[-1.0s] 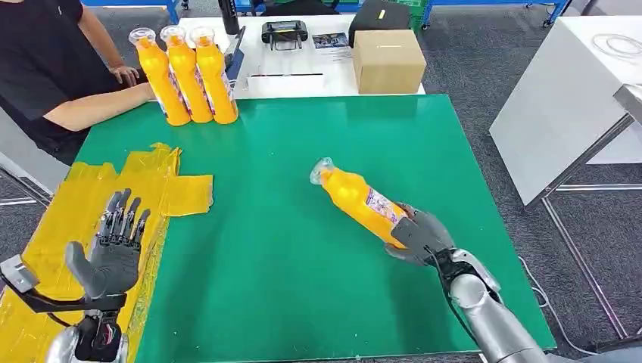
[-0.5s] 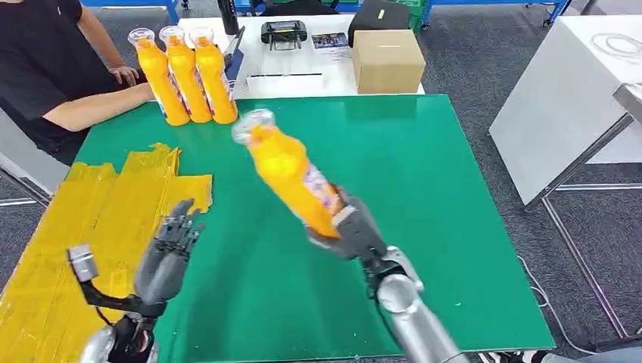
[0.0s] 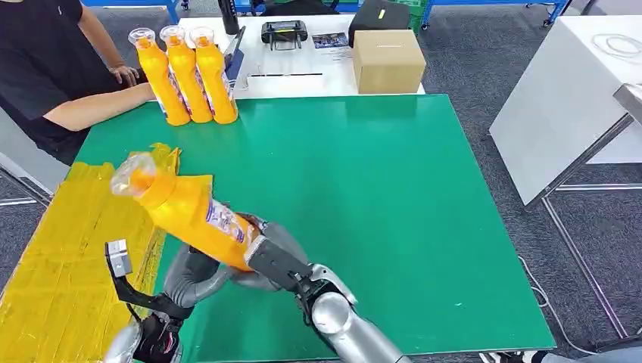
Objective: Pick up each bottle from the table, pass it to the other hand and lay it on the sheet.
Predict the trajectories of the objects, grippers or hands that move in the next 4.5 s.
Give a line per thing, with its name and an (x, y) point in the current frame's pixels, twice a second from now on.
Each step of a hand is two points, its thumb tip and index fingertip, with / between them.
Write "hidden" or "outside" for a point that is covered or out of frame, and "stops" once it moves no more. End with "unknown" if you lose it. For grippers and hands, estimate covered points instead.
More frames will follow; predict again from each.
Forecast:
orange juice bottle: (193, 218) (185, 227) (178, 233) (174, 240) (175, 243) (175, 245) (173, 248) (168, 249) (144, 247) (112, 245)
left robot hand: (228, 271)/(221, 208) (226, 273)/(223, 205) (221, 277)/(221, 206) (217, 279)/(217, 209) (211, 275)/(212, 206) (205, 271)/(206, 203) (201, 269)/(195, 223) (192, 262)/(181, 223) (162, 261)/(156, 220) (117, 262)/(123, 219)
right robot hand: (234, 278)/(239, 215) (222, 290)/(230, 228) (216, 296)/(224, 233) (213, 299)/(221, 238) (213, 301)/(222, 242) (214, 303)/(223, 245) (213, 304)/(221, 247) (217, 317)/(224, 244) (242, 298)/(249, 226) (279, 270)/(283, 204)

